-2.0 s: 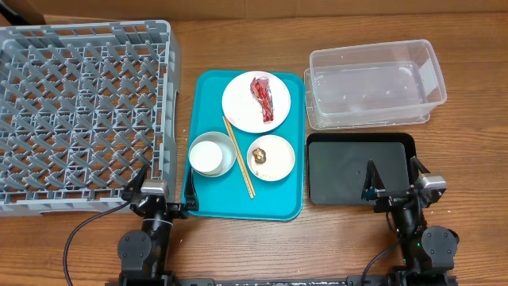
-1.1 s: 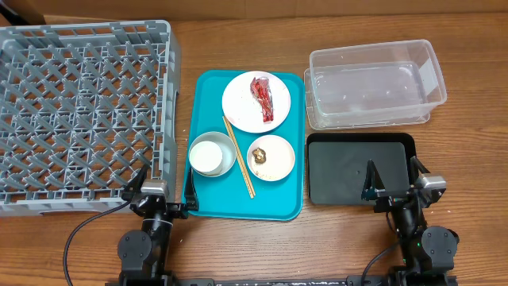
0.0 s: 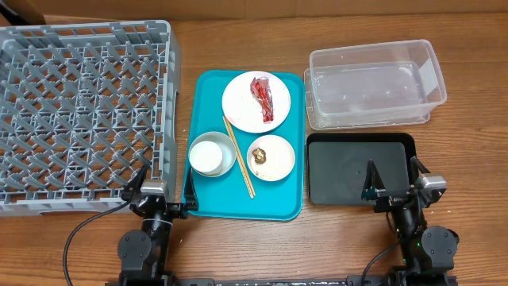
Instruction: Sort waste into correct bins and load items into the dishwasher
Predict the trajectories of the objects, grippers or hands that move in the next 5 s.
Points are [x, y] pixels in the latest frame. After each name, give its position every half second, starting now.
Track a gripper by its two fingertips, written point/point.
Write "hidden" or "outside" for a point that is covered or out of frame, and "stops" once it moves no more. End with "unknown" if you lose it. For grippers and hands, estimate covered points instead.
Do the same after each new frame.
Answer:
red wrapper: [262, 98] [262, 98] [262, 98] [262, 98] [262, 98] [262, 98] [261, 97] [258, 95] [266, 71] [315, 52] [378, 79]
white paper napkin: [256, 100] [256, 100] [256, 100] [256, 100] [256, 100] [256, 100] [256, 100] [254, 99] [265, 78] [314, 62] [371, 92]
robot's left gripper: [147, 167]/[189, 169] [147, 167]/[189, 168] [139, 168]/[182, 166] [138, 168]/[181, 163] stops
robot's right gripper: [371, 161]/[412, 158] [371, 161]/[410, 159] [376, 158]/[416, 159] [369, 135]/[409, 143] [352, 88]/[392, 91] [277, 73]/[316, 65] [248, 102]/[282, 95] [255, 115]/[272, 112] [273, 111]/[273, 111] [346, 59]/[347, 59] [309, 53]/[340, 61]

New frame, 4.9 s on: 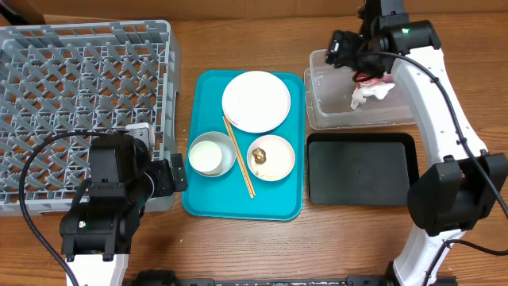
red wrapper: [376, 79] [385, 79] stops
white paper napkin: [251, 106] [251, 106] hidden [254, 91] [298, 69] [354, 76] [372, 91] stops
robot's right gripper: [324, 55]/[355, 64] [238, 83]/[270, 81] [229, 116]/[248, 113] [249, 121]/[249, 121] [312, 69]/[312, 69] [358, 59]/[386, 69] [354, 66]/[390, 75] [349, 76]/[390, 79] [359, 78]/[401, 86] [352, 96]/[396, 99] [332, 148]/[375, 147]

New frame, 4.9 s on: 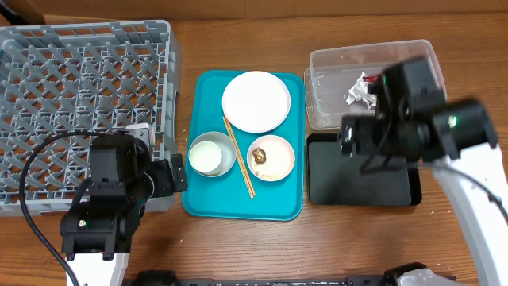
pale pink bowl: [271, 158] [271, 158] [271, 158] [271, 158] [271, 158] [271, 158] [300, 154] [329, 149] [358, 150] [366, 148] [352, 156]
white rice: [272, 161] [272, 161] hidden hidden hidden hidden hidden [339, 158] [362, 175] [365, 172] [364, 168]
brown food scrap: [260, 156] [260, 156] hidden hidden hidden hidden hidden [337, 148] [375, 164] [387, 168] [387, 168]
robot's right gripper: [339, 138]/[383, 139] [270, 169]/[301, 156] [239, 185]/[256, 173] [241, 181]/[254, 173] [249, 176]/[252, 174] [259, 169]/[259, 169] [299, 129]/[300, 129] [319, 140]/[320, 140] [364, 135]/[364, 135] [375, 130]/[375, 130] [354, 140]/[354, 140]

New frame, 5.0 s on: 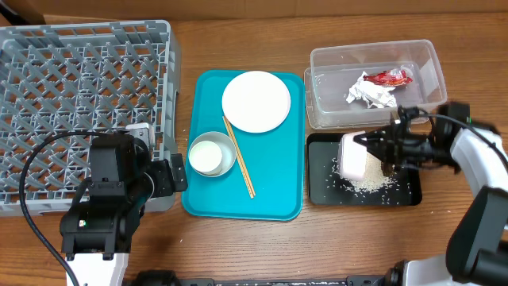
pale pink bowl: [352, 156] [308, 154] [272, 152] stops
white cup: [206, 157] [206, 157] [206, 157] [206, 157] [211, 158] [240, 135] [264, 101] [253, 107] [248, 112] [243, 116] [240, 113]
robot's left gripper: [137, 167]/[181, 162] [137, 167]/[181, 162] [137, 167]/[181, 162] [137, 167]/[181, 162] [137, 167]/[181, 162] [137, 164]/[181, 159] [207, 113]/[235, 124] [234, 108]/[244, 136] [246, 106]/[253, 135] [246, 106]/[253, 134] [245, 107]/[251, 126]
robot's right gripper: [354, 140]/[354, 140] [284, 134]/[284, 134] [253, 162]/[259, 159] [232, 147]/[250, 138] [220, 166]/[232, 161] [256, 123]/[256, 123] [274, 106]/[274, 106] [263, 111]/[263, 111] [255, 119]/[255, 119] [251, 123]/[251, 123] [250, 122]/[254, 123]

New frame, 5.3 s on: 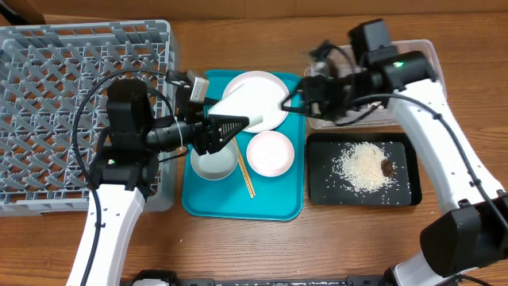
white cup: [237, 109] [120, 127] [113, 155] [120, 158] hidden [119, 158] stops
grey bowl: [214, 157] [214, 157] [214, 157] [214, 157] [214, 157] [212, 159] hidden [135, 95] [133, 95] [127, 102] [120, 113]
robot's left gripper: [230, 107]/[243, 119] [109, 144]/[132, 133] [103, 166]/[124, 153] [102, 157]/[135, 135] [183, 134]/[223, 138] [230, 173]/[237, 175] [230, 164]/[230, 164] [168, 99]/[168, 99] [142, 92]/[142, 92] [130, 97]/[131, 97] [107, 127]/[117, 114]
robot's right gripper: [287, 108]/[304, 111] [381, 108]/[408, 118] [383, 110]/[410, 119] [378, 112]/[415, 124] [377, 113]/[416, 126] [377, 113]/[416, 126] [377, 114]/[416, 128] stops

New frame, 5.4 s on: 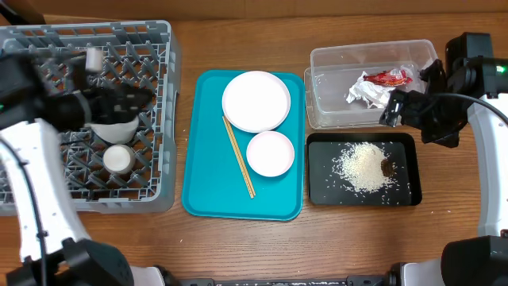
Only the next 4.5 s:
pale pink bowl: [271, 154] [271, 154] [271, 154] [239, 137] [184, 96] [140, 63] [137, 60] [126, 66] [122, 80] [122, 80]
pair of wooden chopsticks: [239, 157] [239, 157] [239, 157] [227, 160] [210, 161] [197, 163] stops
robot's left gripper: [126, 95]/[153, 94] [251, 119]/[280, 143] [271, 163]/[287, 178] [274, 167]/[274, 167] [211, 89]/[211, 89] [153, 60]/[153, 60] [147, 60]/[147, 60] [127, 67]/[130, 66] [91, 81]/[98, 71] [116, 99]/[153, 84]
robot's right gripper: [381, 122]/[422, 136] [425, 120]/[463, 149] stops

